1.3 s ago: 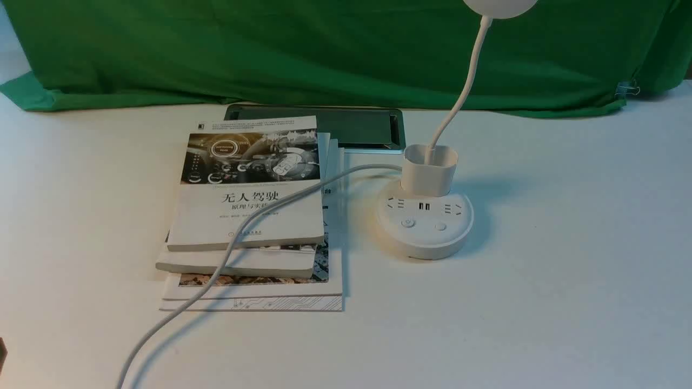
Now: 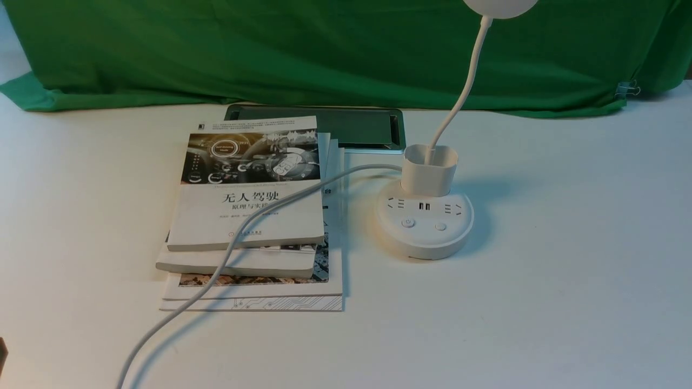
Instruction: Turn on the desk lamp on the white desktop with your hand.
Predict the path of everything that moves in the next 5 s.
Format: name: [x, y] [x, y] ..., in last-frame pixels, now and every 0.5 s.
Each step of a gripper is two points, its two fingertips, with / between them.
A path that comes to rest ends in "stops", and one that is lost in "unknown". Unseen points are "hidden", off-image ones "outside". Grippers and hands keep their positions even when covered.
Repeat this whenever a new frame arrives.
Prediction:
robot's right gripper: outside outside outside outside outside [529, 172]/[531, 170] [476, 222]/[477, 221] [450, 217]/[452, 216] [444, 217]/[446, 216] [440, 219]/[441, 218] [439, 225]/[441, 224]

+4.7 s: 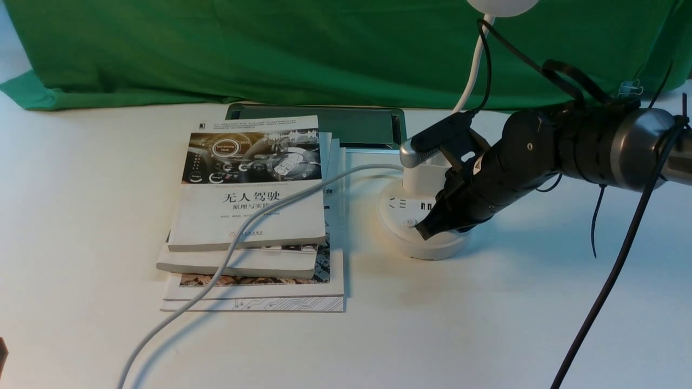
robot's right gripper: [439, 222]/[441, 221] [445, 213]/[447, 212] [523, 135]/[528, 132] [658, 201]/[668, 197] [685, 310]/outside outside outside stops

